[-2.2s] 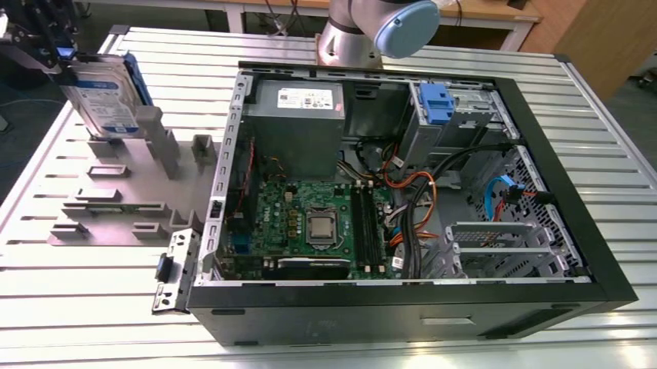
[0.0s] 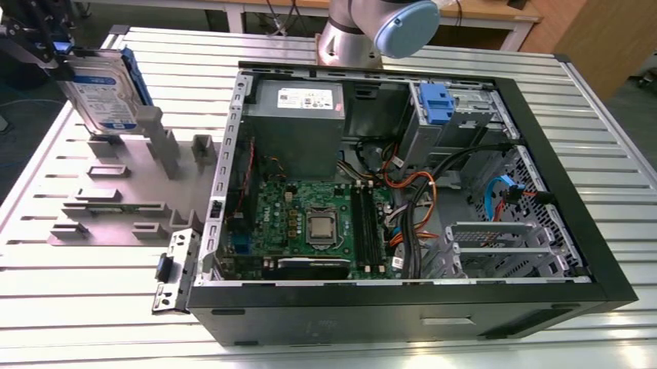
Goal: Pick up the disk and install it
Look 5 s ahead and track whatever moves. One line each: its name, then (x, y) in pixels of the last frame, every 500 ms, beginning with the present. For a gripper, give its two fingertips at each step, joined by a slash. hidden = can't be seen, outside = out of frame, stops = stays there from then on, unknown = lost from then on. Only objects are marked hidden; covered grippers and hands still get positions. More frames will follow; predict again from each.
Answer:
hard disk in blue caddy: (109, 92) (107, 89) (105, 85) (104, 82) (103, 81) (102, 79) (101, 77) (101, 75) (99, 73) stops
gripper: (75, 67)/(66, 79) (74, 66)/(65, 78) (74, 65)/(65, 77) (68, 55)/(59, 68) (67, 55)/(58, 67) (66, 52)/(56, 64) (64, 49)/(54, 61) (63, 47)/(53, 59) (61, 45)/(52, 57) stops

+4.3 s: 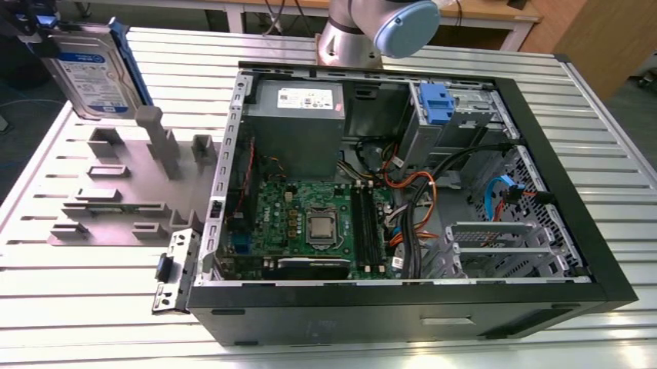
hard disk in blue caddy: (99, 72) (98, 70) (97, 68) (97, 68) (96, 66) (95, 65) (94, 64) stops
gripper: (61, 44)/(51, 56) (60, 43)/(50, 55) (59, 41)/(49, 53) (58, 40)/(48, 52) (57, 38)/(47, 50) (56, 37)/(46, 49) (56, 35)/(45, 47) (55, 34)/(44, 46) stops

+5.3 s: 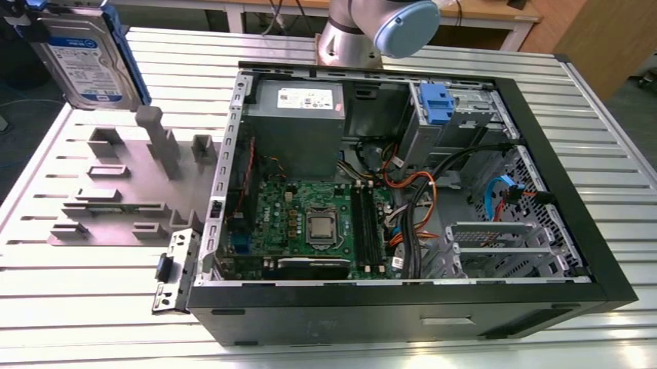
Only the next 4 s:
gripper: (52, 29)/(41, 41) (51, 27)/(40, 39) (50, 26)/(39, 38) (49, 25)/(39, 37) (49, 23)/(38, 35) (48, 22)/(37, 34) (47, 20)/(36, 32) (45, 18)/(34, 30) (44, 16)/(33, 28)

